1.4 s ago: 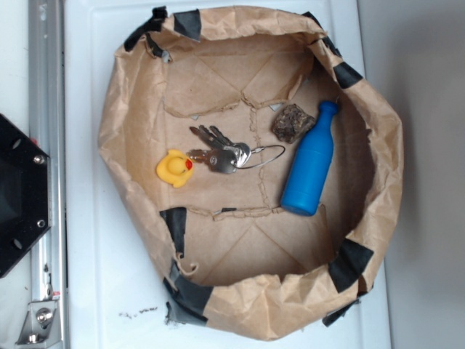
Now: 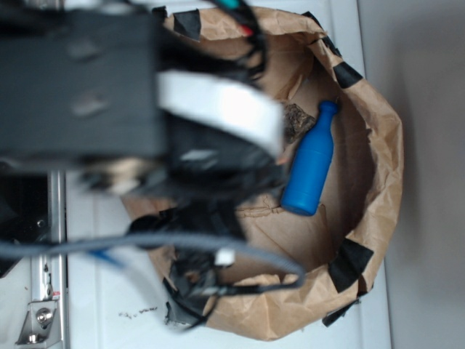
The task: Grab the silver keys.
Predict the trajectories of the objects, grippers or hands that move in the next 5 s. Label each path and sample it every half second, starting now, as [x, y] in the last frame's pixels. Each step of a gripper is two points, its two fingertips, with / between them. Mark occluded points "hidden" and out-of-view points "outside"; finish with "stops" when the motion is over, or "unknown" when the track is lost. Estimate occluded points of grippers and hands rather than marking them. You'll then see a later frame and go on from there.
blue plastic bottle: [310, 162] [310, 162] [310, 162] [310, 162] [312, 158] [315, 153] stops
robot's right gripper: [213, 141]/[217, 232] [265, 131]/[265, 212] [266, 131]/[265, 212] [266, 130]/[267, 210] [256, 142]/[269, 211] [270, 150]/[288, 212] [267, 148]/[284, 207] [262, 170]/[269, 202] [256, 180]/[258, 197] [262, 178]/[264, 196] [280, 177]/[284, 198]

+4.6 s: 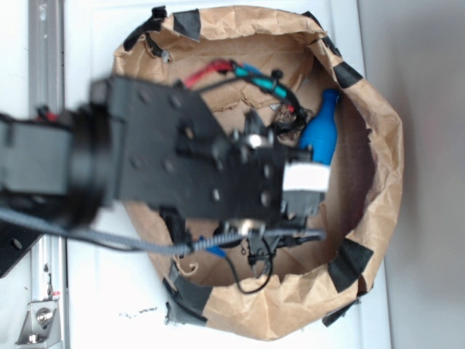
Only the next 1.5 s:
robot's right gripper: [265, 177]/[267, 196] [286, 181]/[289, 201] [277, 170]/[280, 191] [276, 175]/[278, 196]

